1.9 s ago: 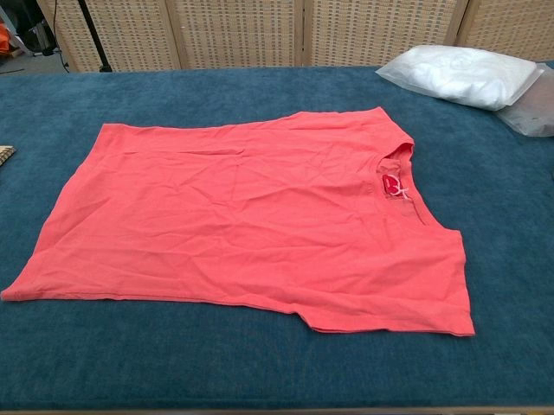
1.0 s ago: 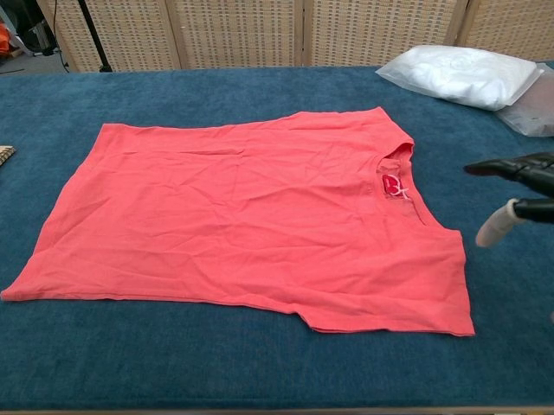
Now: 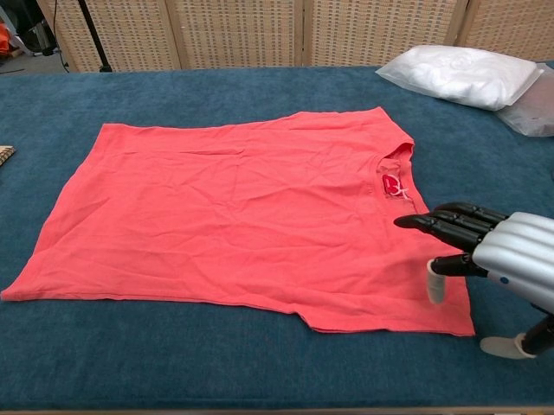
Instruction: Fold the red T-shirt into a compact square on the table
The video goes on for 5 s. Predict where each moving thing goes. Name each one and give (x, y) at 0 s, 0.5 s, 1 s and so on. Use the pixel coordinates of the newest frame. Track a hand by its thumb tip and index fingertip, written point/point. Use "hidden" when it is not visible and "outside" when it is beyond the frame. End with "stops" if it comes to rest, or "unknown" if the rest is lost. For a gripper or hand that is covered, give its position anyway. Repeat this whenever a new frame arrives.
left robot hand: outside outside outside outside outside (0, 275)/(4, 220) (1, 291)/(25, 236) (15, 300)/(46, 253) (29, 297)/(55, 263) (36, 289)/(47, 274) (36, 282)/(40, 277)
right robot hand: (482, 344)/(436, 302) (464, 342)/(422, 298) (451, 331)/(413, 289) (444, 308)/(415, 281) (437, 298)/(426, 287) (435, 292)/(431, 287) (436, 289)/(432, 284) stops

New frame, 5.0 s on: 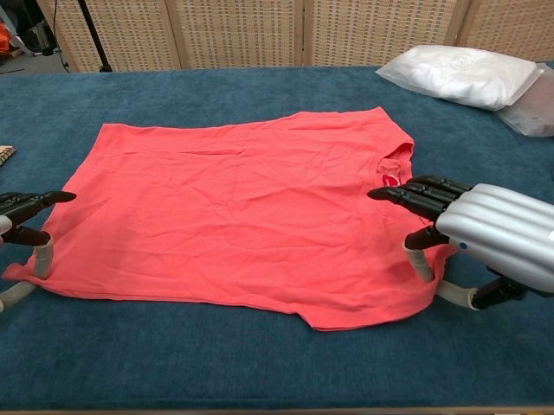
red T-shirt: (250, 220) (250, 221) (263, 261) (262, 288) (257, 261) (249, 223) (244, 206) (244, 199) (246, 196) (251, 193) (253, 192)
left robot hand: (36, 282)/(40, 277) (28, 278)/(32, 272) (0, 334)/(6, 327) (0, 351)/(1, 341) (10, 267)/(15, 260) (29, 200)/(33, 195) (52, 172)/(54, 166) (68, 166)/(70, 160) (84, 164)/(85, 158) (95, 168)/(96, 163) (100, 169)/(105, 144)
right robot hand: (434, 285)/(429, 280) (435, 293)/(430, 287) (486, 357)/(479, 351) (521, 396)/(513, 388) (491, 287)/(483, 279) (445, 176)/(439, 168) (419, 140)/(416, 131) (405, 129)/(402, 120) (391, 124)/(390, 114) (391, 123)/(390, 113) (393, 127)/(378, 81)

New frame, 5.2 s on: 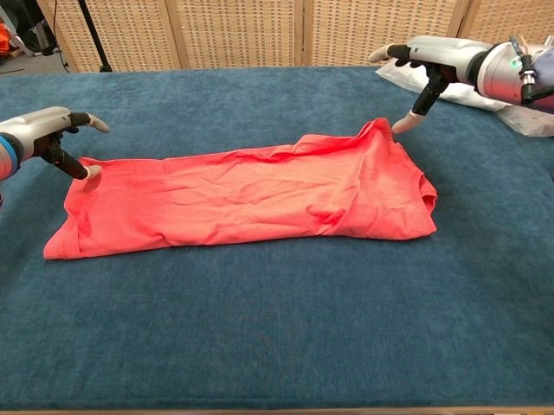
red T-shirt: (253, 193) (253, 193) (253, 193) (253, 193) (253, 193) (253, 193) (253, 193) (248, 192) (191, 186) (167, 180) (181, 175)
left robot hand: (100, 169)/(108, 131) (75, 169)/(91, 119) (48, 179)/(77, 123) (57, 178)/(83, 132) (77, 173)/(96, 147) (96, 181)/(108, 161) (105, 184)/(105, 168) (100, 180)/(98, 169) (49, 159)/(45, 147) (44, 129)/(38, 117) (79, 98)/(70, 84)
right robot hand: (394, 130)/(370, 60) (448, 117)/(420, 23) (515, 118)/(483, 0) outside outside (552, 136)/(547, 32) (552, 143)/(542, 39) (552, 143)/(542, 39) (552, 146)/(539, 43) (552, 144)/(541, 40) (552, 138)/(546, 33)

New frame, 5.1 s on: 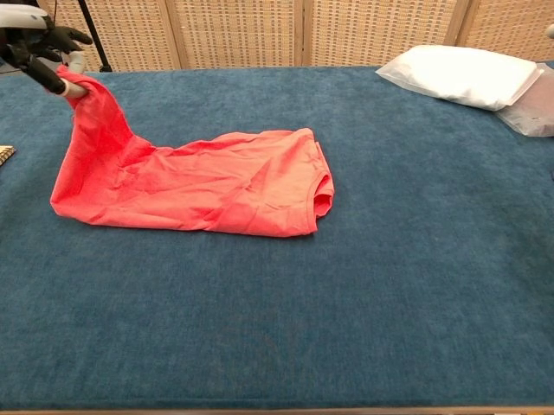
red T-shirt: (183, 175) (221, 176) (232, 178) (236, 182) stops
left robot hand: (86, 92)/(76, 77) (188, 91)/(180, 79) (241, 112)/(235, 99) (268, 134)/(268, 73) (220, 111)/(232, 41) (180, 149)/(200, 114) (187, 168)/(205, 141) (195, 168)/(208, 147) (202, 155)/(211, 143) (223, 142)/(233, 133) (269, 159)/(282, 150)

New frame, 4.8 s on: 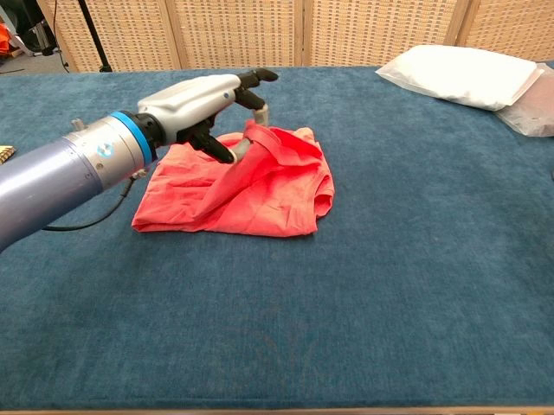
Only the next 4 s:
left robot hand: (250, 140)/(261, 130) (290, 186)/(309, 169) (293, 207)/(331, 153) (284, 174)/(321, 89) (296, 177)/(327, 95) (311, 192)/(346, 117) (310, 150)/(335, 68) (235, 76)/(247, 0) outside

